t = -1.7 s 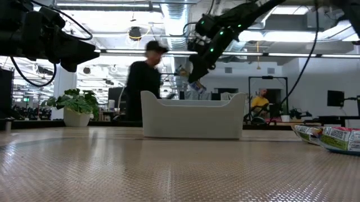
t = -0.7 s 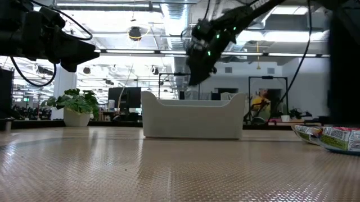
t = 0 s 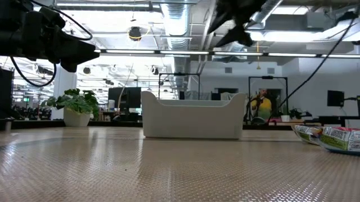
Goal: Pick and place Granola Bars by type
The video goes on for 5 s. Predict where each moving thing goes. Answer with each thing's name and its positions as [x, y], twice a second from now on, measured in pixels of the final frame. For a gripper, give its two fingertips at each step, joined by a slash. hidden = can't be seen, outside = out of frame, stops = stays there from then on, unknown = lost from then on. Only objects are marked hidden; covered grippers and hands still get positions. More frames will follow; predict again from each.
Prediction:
green and white granola bar: [318, 135] [318, 135] [318, 135] [326, 134] [328, 133] [283, 84] [237, 35] [204, 26] [199, 72] [201, 94] hidden
robot's right gripper: [210, 33]/[216, 46] [284, 61]/[297, 76] [307, 106]/[322, 115] [325, 133]/[340, 140] [336, 138]/[340, 140] [312, 120]/[312, 120] [227, 24]/[227, 24] [203, 27]/[203, 27] [196, 70]/[196, 70] [198, 95]/[197, 95] [197, 62]/[200, 72]

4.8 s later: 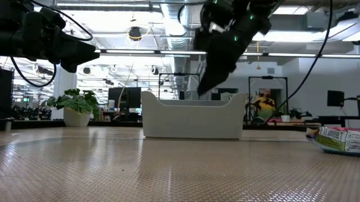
teal, green and pink granola bar: [341, 140] [341, 140] [341, 140] [341, 140] [341, 140] [336, 131] [309, 84] [294, 56] hidden [190, 26] [200, 57]
robot's right gripper: [197, 89]/[198, 92] [213, 6]/[216, 31] outside/[331, 30] [355, 65]/[355, 84] outside outside outside [206, 2]/[206, 10] outside [181, 28]/[181, 32] [193, 52]/[194, 54]

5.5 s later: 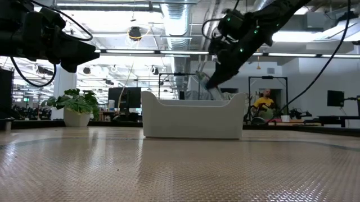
teal and pink granola bar: hidden hidden hidden hidden hidden hidden hidden [326, 68] [250, 50] [205, 38] hidden
robot's right gripper: [205, 86]/[205, 86] [201, 94]/[203, 95] [208, 53]/[211, 66] [313, 21]/[308, 51] outside outside outside [318, 70]/[317, 74] [201, 12]/[201, 16] [200, 54]/[201, 55] [194, 81]/[194, 80]

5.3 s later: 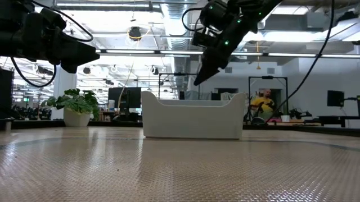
light blue and orange granola bar: hidden hidden hidden hidden hidden hidden [349, 127] [296, 88] [217, 37] [205, 74] hidden
robot's right gripper: [194, 83]/[195, 82] [201, 27]/[206, 42] [317, 7]/[319, 34] outside outside outside outside [277, 80]/[280, 85] [212, 35]/[213, 38] [203, 75]/[203, 77] [209, 67]/[206, 74]

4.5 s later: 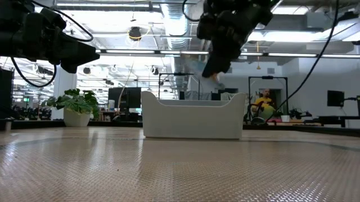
robot's right gripper: [203, 75]/[203, 77] [209, 67]/[206, 74] [251, 17]/[243, 32] outside/[270, 15] [306, 4]/[285, 20] [292, 26]/[280, 39] [294, 36]/[281, 49] [293, 33]/[281, 46] stops

